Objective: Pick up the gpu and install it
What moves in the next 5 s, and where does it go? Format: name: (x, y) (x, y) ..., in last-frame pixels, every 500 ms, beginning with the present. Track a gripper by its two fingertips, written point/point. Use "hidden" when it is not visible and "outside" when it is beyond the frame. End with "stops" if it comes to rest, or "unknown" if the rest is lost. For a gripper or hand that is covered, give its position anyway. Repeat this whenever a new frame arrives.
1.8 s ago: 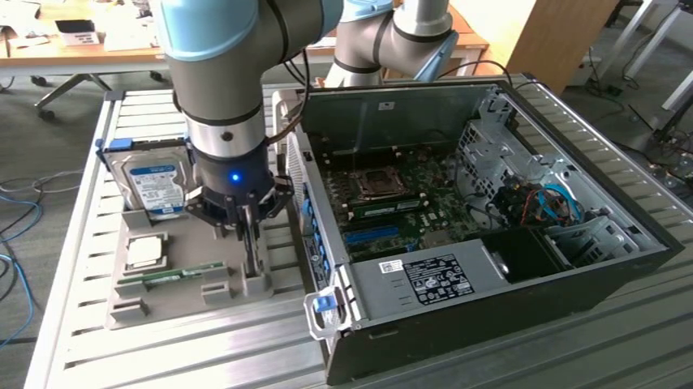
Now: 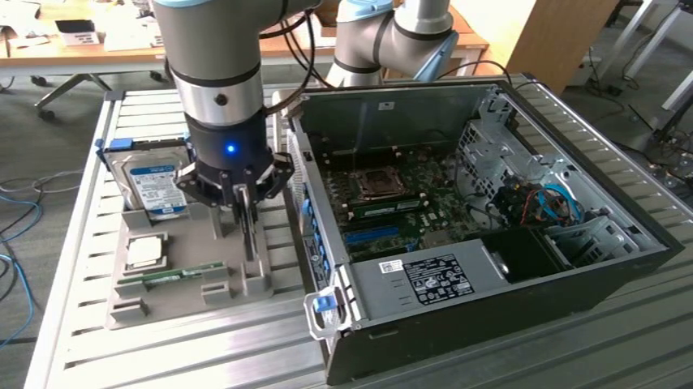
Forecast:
graphics card: (246, 214) (245, 208) (244, 202) (243, 197) (242, 191) (241, 184) (240, 177) (238, 168) (237, 160) (235, 154) (234, 148)
gripper: (253, 218)/(239, 220) (252, 212)/(238, 214) (251, 206)/(237, 208) (250, 201)/(236, 203) (249, 194)/(235, 196) (249, 188)/(234, 190) (248, 180)/(233, 182) (247, 172)/(231, 174) (246, 165)/(230, 167) (245, 159)/(229, 160) (244, 155)/(228, 157)

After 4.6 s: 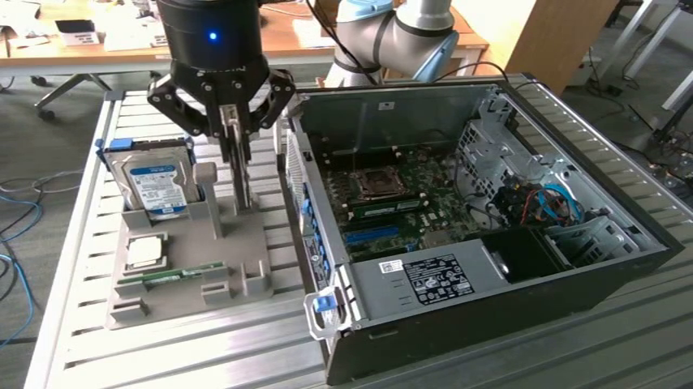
graphics card: (235, 152) (234, 147) (233, 142) (232, 136) (232, 132) (232, 129) (232, 126) stops
gripper: (245, 158)/(229, 159) (244, 154)/(228, 156) (244, 150)/(227, 152) (243, 143)/(226, 144) (242, 134)/(225, 135) (241, 131)/(224, 133) stops

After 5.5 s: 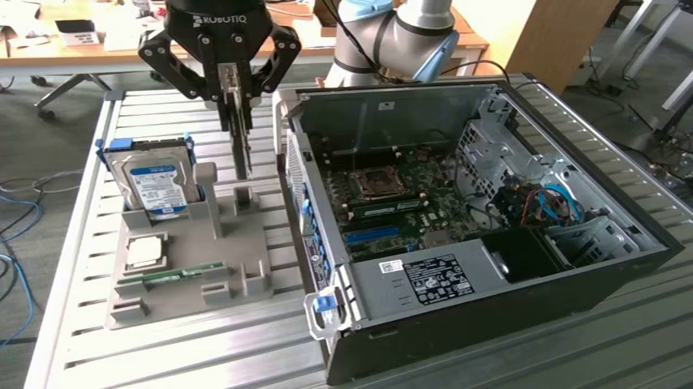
graphics card: (236, 122) (240, 121) (244, 121) (249, 121) (254, 121) (260, 120) (267, 119) (274, 119) (283, 119) (292, 118) (301, 118)
gripper: (245, 127)/(228, 128) (248, 126)/(231, 128) (252, 126)/(235, 127) (257, 125)/(240, 127) (262, 125)/(245, 127) (267, 124)/(250, 126) (273, 124)/(256, 126) (279, 123)/(263, 125) (287, 123)/(271, 124) (295, 122)/(279, 123) (304, 121)/(289, 122)

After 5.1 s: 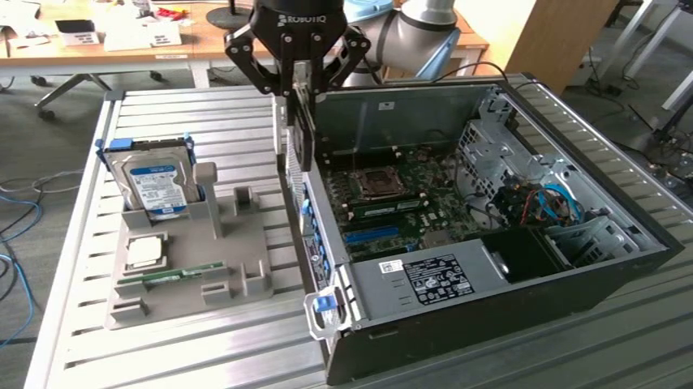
graphics card: (303, 118) (312, 117) (322, 117) (331, 117) (339, 116) (347, 116) (355, 115) (363, 115) (371, 114) (378, 113) (386, 112)
gripper: (306, 121)/(290, 122) (315, 120)/(300, 121) (324, 119)/(309, 121) (332, 118)/(317, 120) (341, 118)/(326, 119) (350, 117)/(335, 118) (358, 116)/(343, 117) (365, 115)/(351, 117) (373, 115)/(359, 116) (381, 114)/(367, 115) (387, 113)/(374, 115)

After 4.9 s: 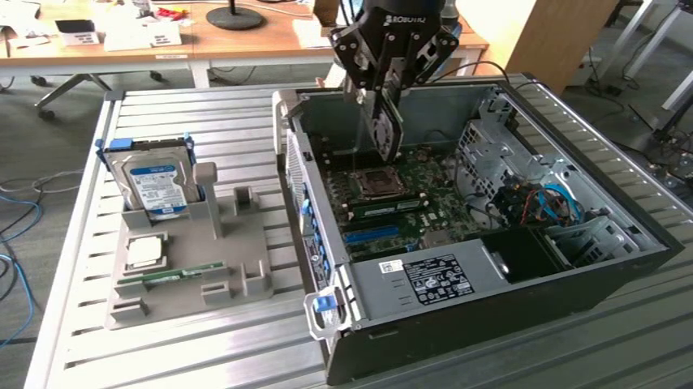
graphics card: (384, 112) (390, 112) (396, 111) (401, 110) (405, 109) (411, 109) (417, 108) (422, 108) (428, 107) (433, 107) (439, 106)
gripper: (386, 113)/(372, 115) (393, 113)/(379, 114) (399, 112)/(386, 113) (404, 112)/(390, 113) (408, 111)/(395, 113) (415, 111)/(401, 112) (422, 110)/(409, 111) (429, 110)/(416, 111) (436, 109)/(423, 110) (441, 108)/(429, 110) (445, 108)/(432, 109)

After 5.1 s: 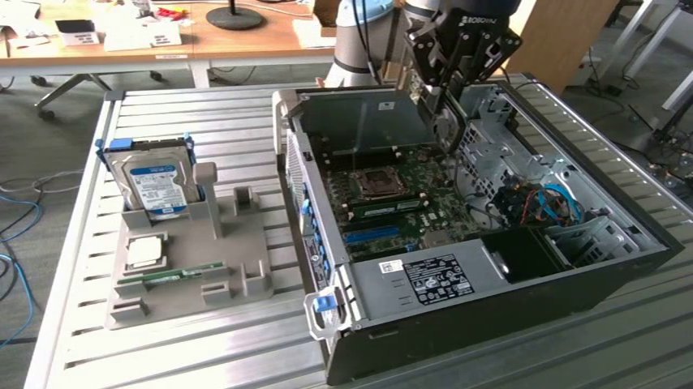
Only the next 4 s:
graphics card: (440, 106) (445, 105) (450, 105) (455, 105) (459, 104) (463, 104) (467, 104) (473, 103) (475, 103)
gripper: (446, 108)/(433, 109) (450, 108)/(438, 109) (455, 107)/(443, 108) (461, 107)/(449, 108) (465, 106)/(453, 107) (468, 106)/(456, 107) (475, 105)/(463, 106) (482, 105)/(470, 106) (483, 105)/(472, 106)

